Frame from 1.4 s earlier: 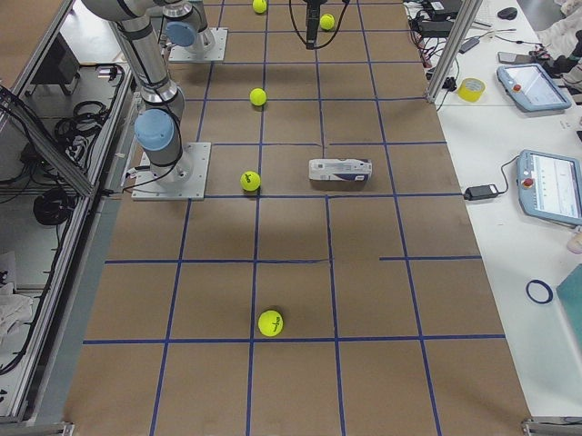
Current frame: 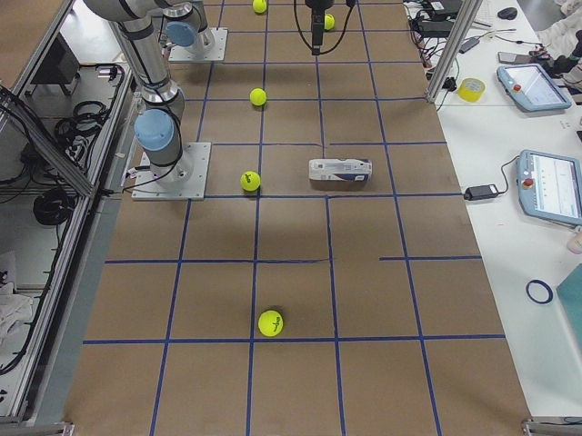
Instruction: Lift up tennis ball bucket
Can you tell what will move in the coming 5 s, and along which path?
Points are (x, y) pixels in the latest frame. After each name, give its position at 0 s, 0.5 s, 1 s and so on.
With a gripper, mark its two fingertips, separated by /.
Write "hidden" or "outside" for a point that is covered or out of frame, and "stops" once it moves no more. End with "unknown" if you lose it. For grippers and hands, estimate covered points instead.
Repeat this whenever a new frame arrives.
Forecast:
white tennis ball can: (340, 170) (340, 170) (340, 170) (340, 170) (340, 170) (340, 170) (340, 171) (339, 170) (338, 162) (338, 137) (336, 119)
robot's right gripper: (317, 38)/(317, 55) (337, 54)/(336, 72) (364, 96)/(361, 115) (372, 134)/(369, 152) (365, 147)/(361, 165) (362, 158)/(358, 175) (366, 166)/(363, 184) (366, 168)/(364, 185) (366, 156)/(367, 172) (364, 128)/(369, 144) (354, 97)/(364, 110)

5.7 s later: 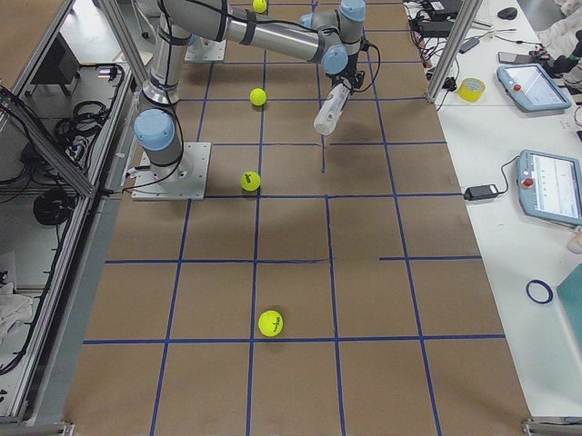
white tennis ball can: (332, 108) (331, 102) (330, 96) (327, 92) (322, 90) (317, 88) (316, 88) (316, 87) (314, 87) stops
robot's left gripper: outside outside outside outside outside outside outside outside outside/(308, 8) (311, 34)/(313, 38) (312, 55)/(316, 56)
robot's right gripper: (335, 87)/(351, 94) (327, 85)/(344, 87) (322, 80)/(339, 79) (316, 76)/(333, 75) (311, 74)/(328, 74) (305, 69)/(324, 71) (306, 68)/(326, 71) (318, 72)/(338, 77) (326, 67)/(346, 78) (319, 48)/(329, 65) (321, 52)/(326, 66)

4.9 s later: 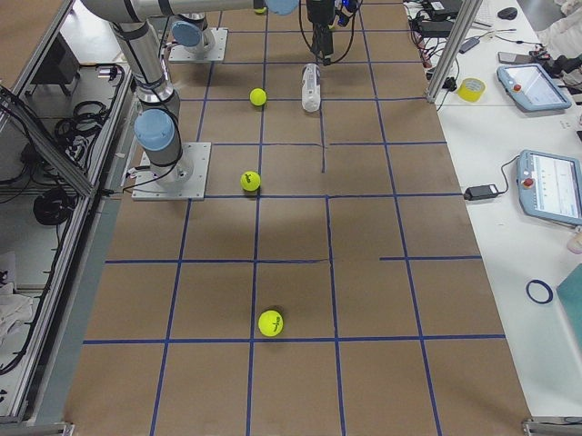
white tennis ball can: (311, 87) (311, 87) (311, 87) (320, 77) (332, 64) (340, 58) (349, 52) stops
robot's left gripper: (312, 51)/(316, 53) (311, 66)/(315, 65) (311, 75)/(315, 73) (322, 68)/(323, 67) (344, 43)/(344, 43) (357, 31)/(357, 32) (354, 40)/(354, 41) (353, 47)/(353, 48) (352, 46)/(352, 49) (353, 30)/(350, 42) (337, 4)/(333, 17)
robot's right gripper: (320, 51)/(327, 65) (315, 58)/(318, 73) (315, 67)/(315, 81) (315, 68)/(316, 83) (318, 64)/(318, 80) (318, 65)/(318, 80) (317, 67)/(317, 81) (316, 67)/(316, 81) (317, 56)/(316, 74) stops

